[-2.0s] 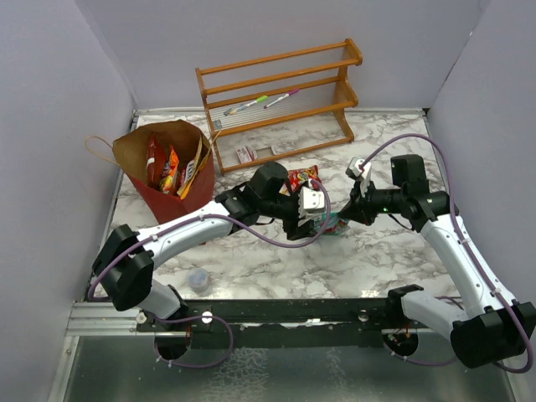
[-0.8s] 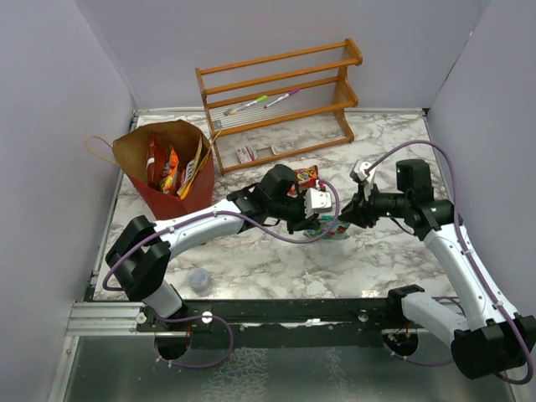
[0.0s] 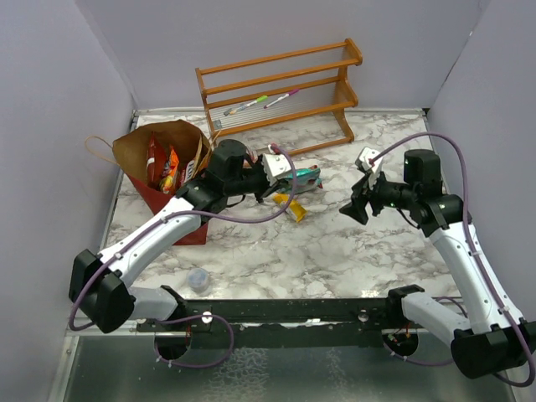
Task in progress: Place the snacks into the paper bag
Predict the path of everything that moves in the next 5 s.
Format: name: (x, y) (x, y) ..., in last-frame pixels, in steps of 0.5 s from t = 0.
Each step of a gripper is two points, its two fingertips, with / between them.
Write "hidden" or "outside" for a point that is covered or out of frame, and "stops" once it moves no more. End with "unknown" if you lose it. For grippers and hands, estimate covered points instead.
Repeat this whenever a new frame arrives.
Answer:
teal snack packet: (300, 179) (294, 157) (280, 134) (227, 102) (190, 116) (174, 152) hidden hidden hidden (177, 182) (177, 182)
robot's left gripper: (288, 182)/(289, 184) (279, 160)/(280, 162) (270, 137)/(272, 139) (219, 105)/(221, 107) (173, 120)/(175, 121) (161, 165)/(164, 166) (166, 176)/(170, 177) (161, 176)/(179, 183) (157, 162)/(188, 175) (142, 143)/(178, 153) (139, 141)/(176, 149)
robot's right gripper: (340, 208)/(352, 188) (336, 210)/(350, 190) (339, 211)/(359, 190) (340, 210)/(361, 189) (340, 210)/(361, 188) (340, 210)/(361, 188) (339, 211)/(360, 189) (339, 211)/(360, 189) (339, 211)/(360, 189) (338, 211)/(359, 189) (331, 198)/(349, 177)

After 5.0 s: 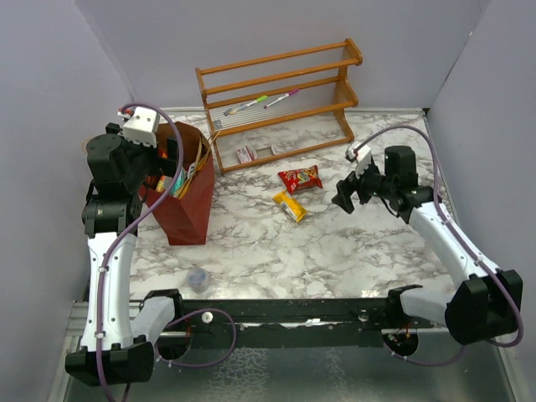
red snack packet: (300, 178) (300, 178) (300, 178) (299, 178) (299, 174) (304, 165) (311, 180) (323, 197) (329, 205) (329, 206) (326, 208)
robot's left gripper: (139, 141)/(176, 149) (142, 142)/(178, 150) (150, 144)/(184, 153) (151, 144)/(185, 154) (161, 142)/(193, 154) (177, 120)/(207, 139) (257, 132)/(275, 158) (301, 155)/(314, 178) (308, 171)/(320, 188) (312, 187)/(318, 197) (315, 191)/(316, 193)
robot's right gripper: (333, 200)/(351, 179) (322, 196)/(336, 179) (313, 191)/(323, 179) (312, 189)/(319, 182) (316, 182)/(317, 182) (323, 160)/(325, 159) (326, 169)/(327, 168) (332, 183)/(333, 181) stops

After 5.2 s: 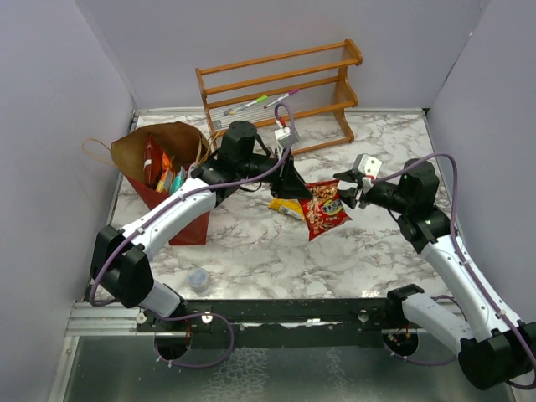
red snack packet: (324, 209) (301, 183) (225, 121) (172, 120) (175, 152) (176, 166) (176, 168) stops
robot's left gripper: (312, 192)/(313, 195) (288, 170)/(290, 175) (208, 116)/(213, 121) (145, 117)/(153, 120) (163, 144)/(169, 147) (173, 174)/(178, 177) (169, 173)/(186, 183) (157, 154)/(187, 171) (155, 148)/(189, 164) (155, 149)/(190, 165) (157, 154)/(191, 170)
robot's right gripper: (327, 189)/(333, 176) (328, 193)/(339, 169) (328, 192)/(340, 169) (327, 195)/(342, 166) (326, 195)/(343, 164) (326, 196)/(342, 164) (326, 196)/(342, 165) (325, 197)/(341, 167) (317, 199)/(329, 174) (306, 201)/(318, 186) (303, 207)/(312, 198)

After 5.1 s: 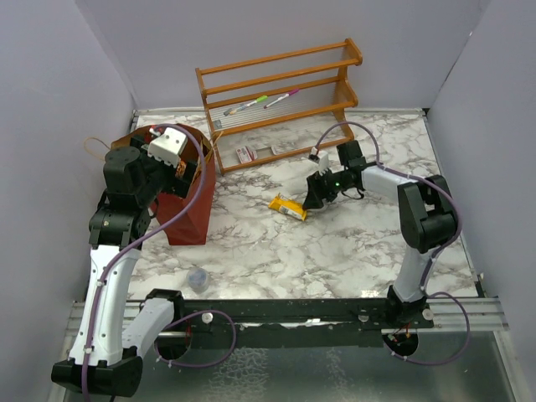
yellow snack bar: (288, 207) (288, 207) (289, 206) (296, 192) (290, 192) (280, 198) (282, 199) (281, 201) (277, 200) (259, 191) (211, 165)
robot's left gripper: (157, 154)/(191, 170) (164, 151)/(197, 169) (168, 142)/(200, 161) (188, 144)/(214, 166) (218, 146)/(234, 173) (257, 161)/(264, 188) (268, 179)/(270, 195) (269, 188)/(269, 193) (267, 192)/(267, 192) (250, 186)/(251, 187) (203, 168)/(203, 168)
robot's right gripper: (303, 208)/(312, 200) (300, 211)/(305, 207) (302, 210)/(303, 209) (307, 196)/(308, 195) (305, 198)/(305, 196) (299, 199)/(298, 197) (300, 200)/(300, 198) (300, 200)/(300, 198) (302, 205)/(301, 196) (309, 220)/(311, 188) (311, 226)/(317, 197)

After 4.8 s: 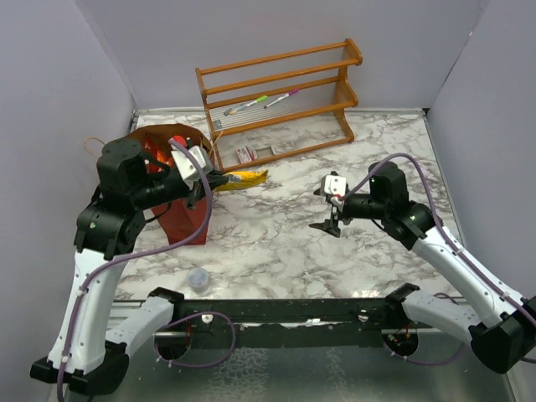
yellow snack bar: (240, 179) (177, 149) (165, 155) hidden hidden hidden hidden (162, 178) stops
robot's left gripper: (228, 176)/(229, 177) (162, 154)/(163, 154) (152, 148)/(153, 148) (158, 166)/(159, 166) (162, 172)/(162, 173) (163, 180)/(163, 181) (166, 179)/(171, 181) (154, 160)/(174, 170) (132, 137)/(169, 150) (135, 138)/(172, 146) (137, 133)/(176, 141)
robot's right gripper: (309, 224)/(314, 192) (313, 222)/(320, 192) (313, 223)/(321, 193) (313, 223)/(320, 194) (313, 224)/(320, 194) (312, 225)/(319, 195) (312, 225)/(319, 196) (313, 223)/(321, 194) (328, 196)/(350, 172) (340, 172)/(369, 157) (342, 157)/(373, 145)

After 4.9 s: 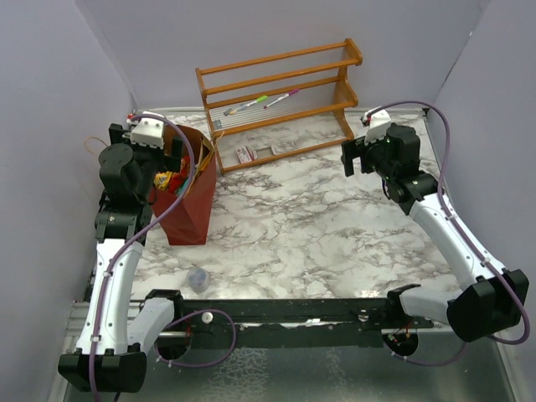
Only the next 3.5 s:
robot's left gripper: (137, 133)/(176, 141) (140, 135)/(179, 144) (140, 140)/(179, 148) (139, 145)/(177, 151) stops
robot's right gripper: (342, 157)/(373, 145) (350, 152)/(384, 140) (356, 159)/(390, 146) (356, 164)/(390, 151) (360, 164)/(395, 151) stops

